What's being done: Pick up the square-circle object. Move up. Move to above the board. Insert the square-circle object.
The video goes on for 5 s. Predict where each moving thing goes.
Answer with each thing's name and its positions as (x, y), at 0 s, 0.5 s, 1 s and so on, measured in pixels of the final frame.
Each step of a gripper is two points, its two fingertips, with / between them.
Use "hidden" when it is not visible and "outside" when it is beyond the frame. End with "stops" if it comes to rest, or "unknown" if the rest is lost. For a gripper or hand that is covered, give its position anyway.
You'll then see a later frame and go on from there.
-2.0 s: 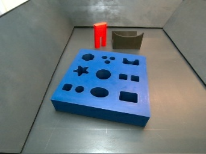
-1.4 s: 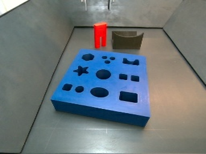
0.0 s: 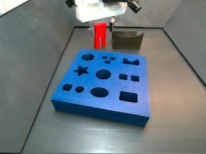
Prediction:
red two-legged square-circle peg: (100, 35) (100, 35) (100, 35) (100, 34) (100, 29) (98, 19) (96, 6) hidden hidden hidden hidden
gripper: (110, 32)/(94, 37) (109, 33)/(93, 37) (104, 34)/(97, 36) (103, 33)/(96, 35) (104, 31)/(97, 33) (103, 19)/(96, 20) (100, 2)/(92, 3) outside outside outside outside

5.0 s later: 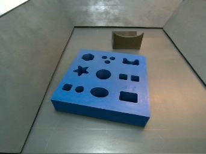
red two-legged square-circle peg: hidden hidden hidden (100, 20) (94, 45) (84, 61) (75, 70) (69, 71) (67, 69) (61, 73) (63, 74)
blue board with shaped holes: (104, 85) (104, 85) (104, 85) (104, 85) (104, 85) (104, 85) (104, 85) (104, 84) (102, 81) (95, 79) (94, 78)
gripper: outside outside outside (113, 18)/(92, 17) (108, 47)/(89, 46) (93, 64)/(76, 63) (85, 71)/(69, 71) (79, 71)/(64, 70) (78, 69)/(63, 68) (70, 73)/(55, 74) (73, 73)/(57, 75)

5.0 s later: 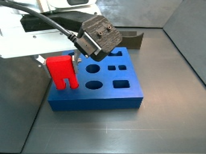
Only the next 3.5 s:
red two-legged square-circle peg: (63, 74) (61, 75) (70, 71) (70, 72) (76, 74) (80, 82) (79, 85) (79, 86)
blue board with shaped holes: (94, 78) (93, 77) (96, 74) (95, 73) (98, 73) (99, 77) (99, 78) (98, 79)
gripper: (73, 73)/(57, 75) (72, 74)/(57, 77) (79, 70)/(64, 74) (79, 71)/(65, 75) (84, 73)/(71, 77) (88, 81)/(74, 86) (88, 83)/(74, 88) (87, 85)/(74, 90)

